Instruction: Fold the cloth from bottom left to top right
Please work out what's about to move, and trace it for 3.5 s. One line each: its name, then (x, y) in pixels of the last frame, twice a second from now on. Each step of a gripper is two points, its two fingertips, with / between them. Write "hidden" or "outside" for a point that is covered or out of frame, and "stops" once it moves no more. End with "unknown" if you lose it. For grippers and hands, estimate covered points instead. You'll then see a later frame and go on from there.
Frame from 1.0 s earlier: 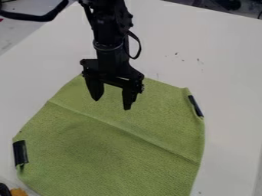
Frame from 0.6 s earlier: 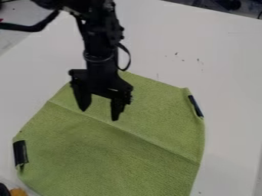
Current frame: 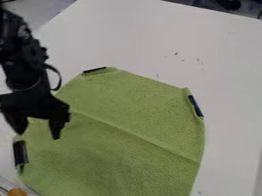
green cloth: (113, 144) (113, 144) (110, 144) (105, 144) (103, 143) (111, 137) (122, 135) (125, 134)
robot gripper: (20, 134)/(56, 139) (3, 154)/(35, 162) (1, 159)/(24, 163) (3, 157)/(17, 158) (5, 144)/(14, 146) (37, 113)/(45, 116) (86, 111)/(94, 114) (95, 111)/(102, 114)

